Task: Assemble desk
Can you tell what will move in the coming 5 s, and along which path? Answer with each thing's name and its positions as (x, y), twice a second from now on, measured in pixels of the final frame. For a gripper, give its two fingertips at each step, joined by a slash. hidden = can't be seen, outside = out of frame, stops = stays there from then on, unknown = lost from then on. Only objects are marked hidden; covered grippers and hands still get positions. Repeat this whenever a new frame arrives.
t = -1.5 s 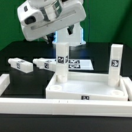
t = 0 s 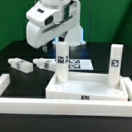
gripper: (47, 50)/(60, 42) (49, 53)/(59, 46) (49, 55)/(59, 47) (47, 52)/(57, 44) (47, 51)/(57, 44) (48, 57)/(57, 50) (48, 59)/(56, 51) (43, 61)/(53, 54) (42, 62)/(52, 55) (41, 66)/(52, 59) (45, 65)/(49, 62)

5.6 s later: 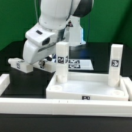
white desk leg: (44, 65) (44, 65) (44, 65) (45, 65) (39, 65) (33, 66) (37, 66) (39, 66) stops
white desk leg: (21, 65) (21, 65) (21, 65) (21, 65) (20, 65) (18, 66) stops
gripper: (42, 64)/(47, 61) (42, 64)/(48, 62) (42, 64)/(48, 62) (41, 63)/(49, 63) (34, 63)/(42, 63) (28, 63)/(36, 63) (32, 64)/(39, 64) (35, 64)/(42, 64) (32, 64)/(46, 64) (30, 62)/(48, 62) (28, 64)/(46, 63)

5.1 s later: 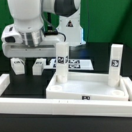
white desk leg: (18, 66) (17, 66) (14, 66) stops
white desk top: (87, 87) (87, 87) (87, 87) (87, 87) (87, 87) (90, 88) (90, 88) (91, 89) stops
white desk leg: (62, 60) (62, 60) (62, 60) (62, 60) (62, 60) (62, 61) (62, 61) (62, 62) stops
gripper: (28, 64)/(45, 64) (27, 67)/(45, 67) (23, 68)/(41, 67) (24, 64)/(42, 64) (26, 61)/(43, 61) (25, 59)/(43, 57) (24, 60)/(42, 59) (24, 61)/(41, 61) (23, 62)/(41, 62) (23, 62)/(41, 62) (24, 63)/(41, 63)

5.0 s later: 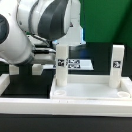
white desk leg: (38, 66) (38, 66) (38, 66) (36, 66) (35, 66) (33, 65) (33, 59) (32, 53) (31, 49) (29, 45) (28, 44)
gripper: (24, 63)/(41, 63) (23, 64)/(41, 65) (23, 64)/(40, 65) (23, 66)/(41, 67) (28, 66)/(36, 67) (28, 66)/(36, 67) (26, 62)/(34, 61) (26, 52)/(35, 52) (25, 44)/(34, 43) (22, 39)/(32, 38) (20, 34)/(31, 34)

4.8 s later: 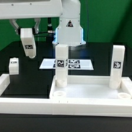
white desk leg: (29, 43) (28, 46) (30, 48) (48, 49) (68, 54) (94, 56) (114, 59) (124, 63) (127, 65) (125, 68) (128, 70)
gripper: (22, 34)/(32, 34) (16, 34)/(27, 35) (24, 34)/(36, 34) (40, 34)/(52, 34) (62, 38)/(74, 38) (90, 39)/(102, 39) (104, 42)/(117, 42) (120, 45)/outside (123, 49)/outside (119, 52)/(131, 52) (122, 53)/outside

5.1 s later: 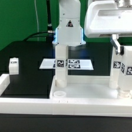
white desk leg: (128, 70) (128, 73) (126, 75) (127, 75) (127, 75) (127, 75) (127, 75) (127, 75) (125, 75) stops
white desk leg: (117, 65) (116, 64) stops
gripper: (123, 54)/outside (123, 57)/outside (121, 59)/outside (114, 59)/outside (116, 49)/outside (113, 50)/outside (115, 57)/outside (115, 60)/outside (122, 60)/outside (122, 60)/outside (119, 59)/(131, 60)

